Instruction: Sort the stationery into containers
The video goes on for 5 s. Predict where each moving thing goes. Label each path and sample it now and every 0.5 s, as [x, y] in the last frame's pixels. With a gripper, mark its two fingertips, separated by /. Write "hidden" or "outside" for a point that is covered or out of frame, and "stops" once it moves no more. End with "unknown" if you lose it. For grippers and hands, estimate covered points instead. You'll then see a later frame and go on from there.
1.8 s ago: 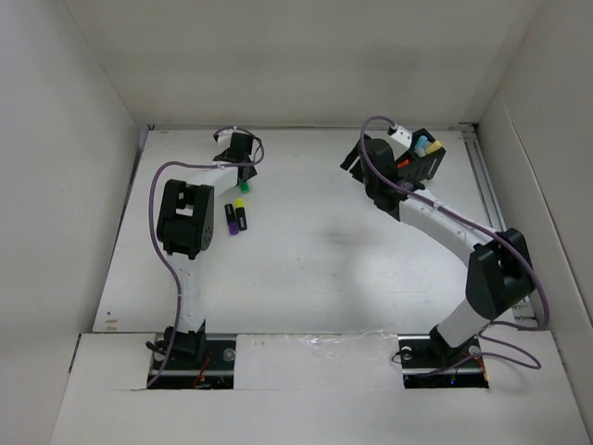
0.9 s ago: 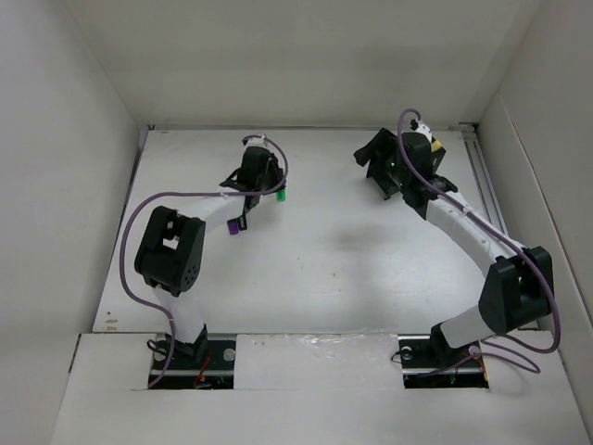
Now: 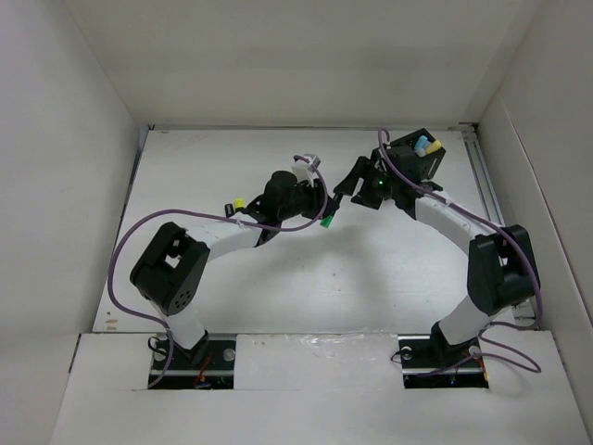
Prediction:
green-capped black highlighter: [332, 210] [333, 213] [370, 173] [407, 151] hidden hidden hidden hidden hidden hidden hidden
purple-capped black highlighter: [232, 219] [232, 219] [232, 219] hidden hidden hidden hidden hidden hidden hidden [282, 201]
robot's left gripper: [332, 203]/[338, 205] [332, 205]/[338, 207] [313, 191]/[334, 197] [253, 209]/[275, 201] [226, 219]/[242, 209] [227, 221]/[239, 213] [220, 231]/[232, 223] [225, 228]/[237, 222] [229, 226]/[239, 222] [231, 228]/[238, 225] [269, 207]/[276, 205]
robot's right gripper: [334, 190]/[350, 199] [334, 196]/[337, 197] [374, 160]/[376, 162] [428, 133]/[431, 135] [417, 140]/[425, 148] [403, 133]/[420, 151] [395, 144]/[410, 159] [390, 142]/[405, 156] [387, 142]/[402, 157] [374, 138]/[394, 157] [323, 157]/[342, 168]

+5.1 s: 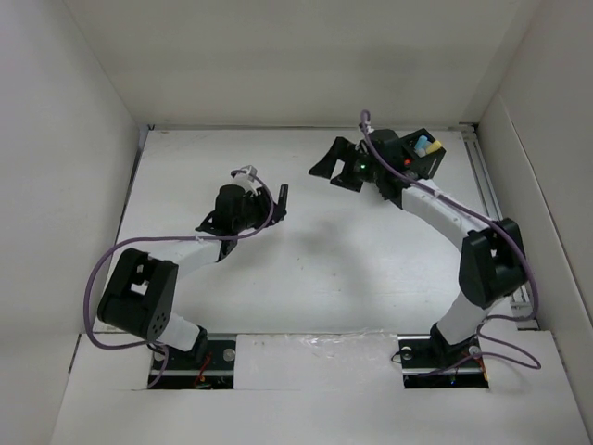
purple-capped black highlighter: [282, 201] [294, 201] [298, 199] [322, 187] [401, 144] hidden hidden hidden hidden hidden hidden
robot's left gripper: [278, 211]/[284, 210] [289, 207]/[295, 207] [291, 210]/[296, 210] [274, 199]/[295, 200] [248, 208]/[267, 202] [232, 219]/[250, 211] [236, 220]/[253, 212] [239, 221]/[252, 215] [243, 218]/[250, 215] [254, 211]/[262, 209] [285, 210]/[291, 211]
robot's right gripper: [310, 171]/[329, 181] [286, 189]/[306, 197] [292, 189]/[294, 190] [309, 177]/[312, 178] [424, 126]/[426, 129] [420, 141]/[422, 143] [402, 133]/[416, 145] [381, 144]/[394, 154] [347, 155]/[367, 169] [320, 172]/[341, 184] [295, 188]/[315, 197]

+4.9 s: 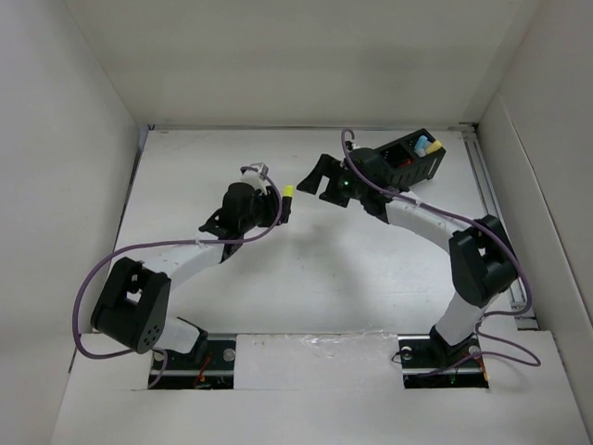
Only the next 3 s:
yellow-capped black highlighter: [286, 204] [293, 210] [305, 205] [356, 173] [407, 149] hidden hidden
robot's left gripper: [282, 209]/[289, 209] [291, 210]/[297, 211] [289, 213]/[300, 214] [277, 202]/[302, 209] [279, 205]/[304, 212] [275, 208]/[300, 214] [263, 209]/[289, 215]
robot's right gripper: [298, 187]/[318, 196] [292, 197]/[305, 204] [293, 196]/[296, 198] [368, 157]/[370, 159] [426, 120]/[429, 123] [395, 135]/[408, 146] [388, 132]/[409, 151]

